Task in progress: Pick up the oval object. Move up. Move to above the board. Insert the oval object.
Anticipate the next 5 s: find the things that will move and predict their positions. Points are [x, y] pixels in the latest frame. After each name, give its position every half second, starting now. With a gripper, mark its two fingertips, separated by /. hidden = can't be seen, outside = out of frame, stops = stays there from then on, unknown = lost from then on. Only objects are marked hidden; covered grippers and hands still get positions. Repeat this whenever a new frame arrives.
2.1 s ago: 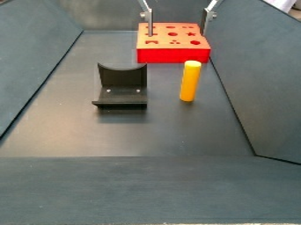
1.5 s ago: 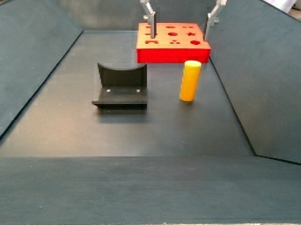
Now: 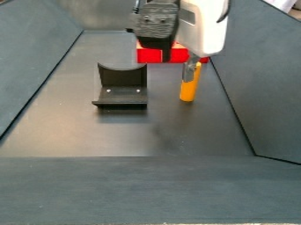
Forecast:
yellow oval peg: [190, 81] [190, 81] [190, 81] [191, 81] [191, 81] [191, 81] [191, 71] [196, 51] [205, 26] [214, 5] [215, 0]
gripper: [166, 62]/[186, 79] [174, 60]/[181, 79] [187, 63]/[193, 81] [197, 66]/[197, 75] [197, 66]/[197, 75] [199, 65]/[199, 73] [199, 55]/[200, 63] [205, 35]/[206, 43] [217, 1]/[220, 7] outside outside

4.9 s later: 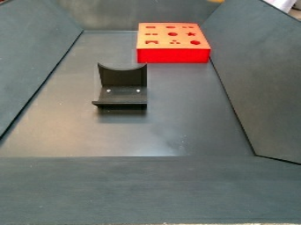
yellow oval peg: [215, 0] hidden hidden hidden hidden hidden hidden hidden [179, 5] [173, 14] [175, 18]
gripper: outside outside outside outside outside outside outside outside outside outside [170, 3]/[181, 3]

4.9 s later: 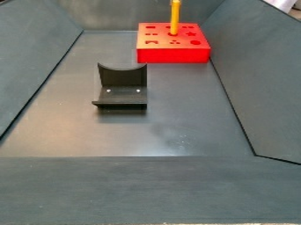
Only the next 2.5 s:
yellow oval peg: [175, 18] [174, 21] [172, 23] [171, 26] [170, 30] [169, 34]
gripper: [169, 3]/[181, 3] [169, 5]/[180, 5] [166, 7]/[178, 6] [165, 14]/[175, 13] [164, 22]/[174, 21] [163, 23]/[173, 22]

